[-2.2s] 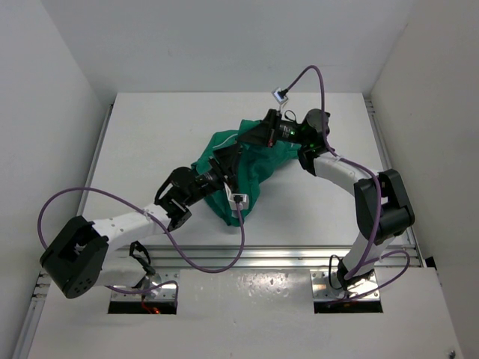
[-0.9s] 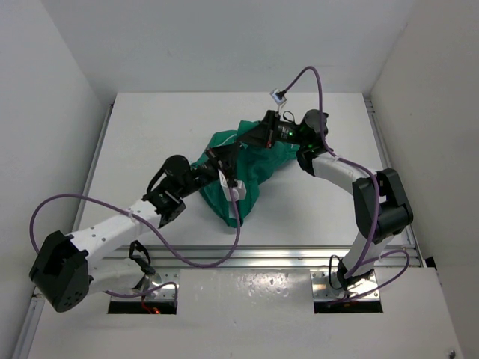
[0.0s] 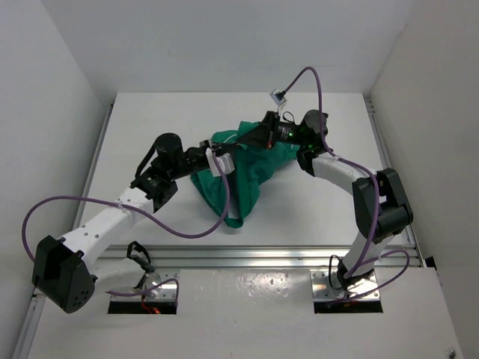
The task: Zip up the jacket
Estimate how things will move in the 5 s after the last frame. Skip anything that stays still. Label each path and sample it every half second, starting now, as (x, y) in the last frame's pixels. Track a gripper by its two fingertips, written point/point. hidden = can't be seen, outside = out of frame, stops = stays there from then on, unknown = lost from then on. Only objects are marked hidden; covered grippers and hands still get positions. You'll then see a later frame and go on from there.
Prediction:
green jacket: (241, 167) (241, 167) (241, 167) (241, 167) (241, 168) (241, 169) (242, 171) (242, 174) (244, 180) (246, 182) (247, 177)
robot's left gripper: (238, 143)/(238, 144) (237, 142)/(238, 145) (237, 143)/(238, 145) (239, 144)/(239, 146) (239, 143)/(239, 143) (238, 136)/(238, 136) (238, 135)/(238, 135) (241, 151)/(241, 151) (243, 197)/(243, 197) (246, 210)/(246, 210) (254, 202)/(254, 202)
robot's right gripper: (237, 138)/(237, 138) (238, 139)/(238, 139) (238, 139)/(238, 139) (239, 140)/(239, 140) (239, 141)/(239, 141) (240, 145)/(240, 145) (244, 149)/(244, 149) (256, 157)/(256, 154) (271, 167)/(272, 167) (274, 196)/(274, 196) (277, 194)/(278, 194)

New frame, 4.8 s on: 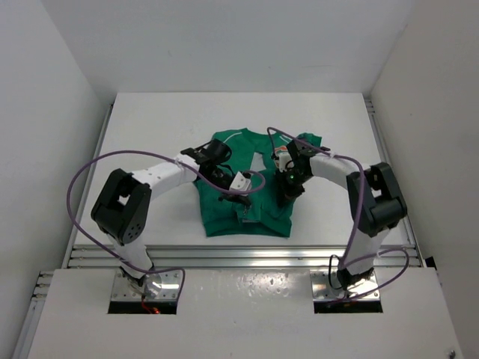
green jacket: (248, 182) (246, 165) (243, 160) (242, 159) (242, 159) (242, 159) (242, 159) (242, 159) (242, 159) (245, 159) (240, 154)
robot's left gripper: (250, 206)/(250, 206) (258, 197)/(258, 197) (269, 180)/(269, 180) (261, 170)/(261, 170) (262, 167)/(262, 167) (262, 165)/(262, 165) (262, 164)/(262, 164) (262, 163)/(262, 163) (260, 161)/(260, 161) (248, 155)/(248, 155) (239, 146)/(239, 146)
robot's right gripper: (280, 204)/(280, 204) (269, 165)/(270, 165) (286, 155)/(291, 157) (268, 190)/(273, 193) (261, 173)/(266, 177) (258, 175)/(262, 179) (256, 178)/(260, 183) (254, 177)/(259, 182) (257, 177)/(258, 177) (273, 191)/(273, 192) (269, 187)/(276, 191)

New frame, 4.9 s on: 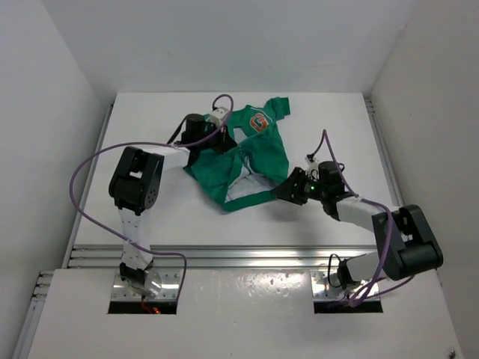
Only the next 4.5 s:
green jacket: (240, 154) (240, 156) (240, 156) (240, 156) (240, 156) (241, 157) (242, 159) (243, 161) (231, 148) (231, 148)
robot's left gripper: (237, 144)/(237, 144) (254, 168)/(254, 168) (254, 169)/(254, 169) (253, 169)/(253, 169) (249, 164)/(249, 164) (245, 159)/(245, 159) (232, 135)/(232, 135) (222, 121)/(222, 121) (198, 100)/(202, 101) (205, 99)/(224, 108)
robot's right gripper: (271, 192)/(277, 195) (261, 171)/(266, 177) (257, 171)/(260, 178) (256, 168)/(258, 173) (258, 173)/(258, 173) (265, 177)/(265, 177) (276, 186)/(276, 186) (296, 197)/(296, 197) (308, 203)/(310, 205) (303, 143)/(321, 148)

